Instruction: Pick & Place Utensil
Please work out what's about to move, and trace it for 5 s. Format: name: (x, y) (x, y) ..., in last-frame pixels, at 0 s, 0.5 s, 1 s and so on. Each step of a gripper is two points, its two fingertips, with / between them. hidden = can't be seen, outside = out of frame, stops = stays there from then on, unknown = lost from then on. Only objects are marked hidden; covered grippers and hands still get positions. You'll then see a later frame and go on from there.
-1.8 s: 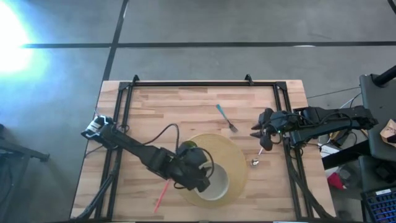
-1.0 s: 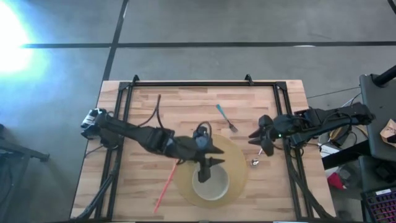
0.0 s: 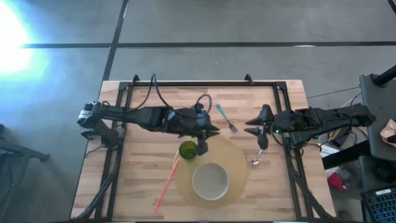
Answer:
robot's left gripper: (218, 129)/(218, 131) (198, 115)/(198, 115) (183, 104)/(183, 104) (170, 103)/(170, 103) (170, 101)/(171, 104) (170, 100)/(171, 107) (168, 102)/(170, 109) stops
robot's right gripper: (244, 129)/(245, 124) (243, 115)/(245, 110) (237, 107)/(241, 100) (231, 102)/(237, 94) (226, 115)/(231, 107) (225, 119)/(231, 112) (226, 122)/(231, 116) (226, 125)/(231, 119) (228, 123)/(230, 120) (230, 119)/(230, 119) (232, 117)/(232, 117)

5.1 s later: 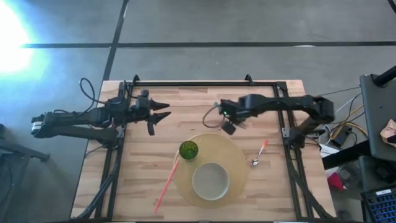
teal-handled fork: (230, 115) (232, 120) (222, 141) (212, 161) (202, 181) (202, 180) (203, 179) stops
robot's left gripper: (169, 105)/(170, 111) (172, 110)/(173, 116) (173, 124)/(173, 131) (170, 154)/(167, 161) (167, 173)/(163, 180) stops
robot's right gripper: (233, 118)/(233, 118) (236, 127)/(236, 127) (225, 151)/(225, 151) (213, 170)/(213, 170) (204, 183)/(204, 183) (202, 182)/(202, 182) (204, 181)/(204, 180) (206, 178)/(206, 177) stops

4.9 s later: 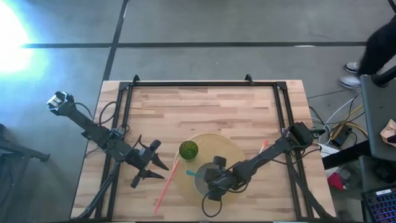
robot's left gripper: (168, 170)/(164, 178) (168, 170)/(164, 178) (168, 170)/(164, 178) (165, 160)/(163, 168) (161, 166)/(160, 173) (159, 177)/(160, 184) (157, 183)/(160, 189) (164, 181)/(167, 186) (165, 182)/(169, 187) (167, 179)/(171, 184) (167, 176)/(170, 181)
robot's right gripper: (206, 178)/(206, 178) (206, 179)/(207, 177) (207, 181)/(208, 175) (215, 175)/(215, 169) (226, 157)/(227, 152) (233, 151)/(234, 145) stops

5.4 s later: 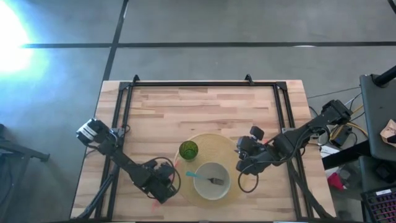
pink straw: (166, 185) (163, 181) (159, 179) (160, 171) (173, 152) (182, 142) (186, 138) (187, 140) (191, 142) (194, 143) (194, 144)
robot's left gripper: (166, 176)/(168, 179) (166, 178)/(166, 178) (165, 177)/(165, 177) (164, 170)/(164, 170) (178, 149)/(178, 149) (184, 139)/(184, 139) (187, 135)/(187, 135) (189, 138)/(189, 138) (196, 140)/(196, 140) stops
robot's right gripper: (235, 150)/(237, 145) (236, 153)/(238, 149) (239, 158)/(239, 155) stops

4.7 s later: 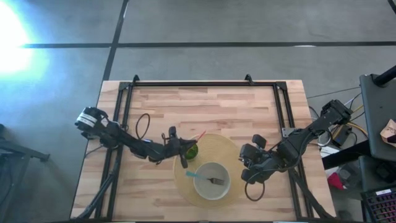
robot's left gripper: (197, 142)/(197, 142) (196, 143)/(196, 143) (196, 142)/(196, 143) (195, 140)/(197, 145) (193, 136)/(196, 142) (185, 131)/(187, 138) (183, 135)/(184, 142) (180, 155)/(178, 163) (180, 165)/(177, 173) stops
robot's right gripper: (239, 159)/(240, 158) (239, 159)/(240, 158) (239, 159)/(240, 158) (239, 159)/(240, 158) (240, 160)/(240, 158) (248, 155)/(249, 154) (258, 155)/(259, 154) (263, 158)/(269, 156) (257, 154)/(264, 153) (252, 156)/(259, 157) (256, 155)/(262, 156)

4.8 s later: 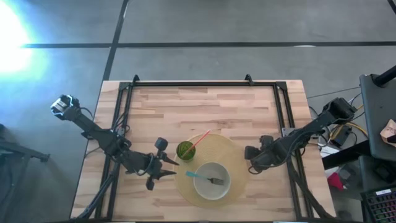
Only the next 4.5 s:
orange-handled spoon: hidden hidden hidden hidden (262, 154) (258, 154) (249, 153) (242, 160) (239, 168) (232, 177)
robot's left gripper: (178, 165)/(176, 172) (178, 165)/(176, 172) (178, 165)/(176, 172) (178, 166)/(175, 173) (177, 165)/(175, 173) (177, 165)/(175, 173) (178, 165)/(177, 173) (182, 166)/(181, 174) (190, 172)/(189, 180) (196, 174)/(196, 183)
robot's right gripper: (254, 156)/(261, 157) (256, 155)/(262, 156) (256, 155)/(261, 156) (261, 155)/(262, 155) (262, 154)/(263, 154) (258, 155)/(258, 155) (246, 154)/(246, 154) (242, 161)/(242, 161) (241, 168)/(241, 168) (229, 173)/(229, 173)

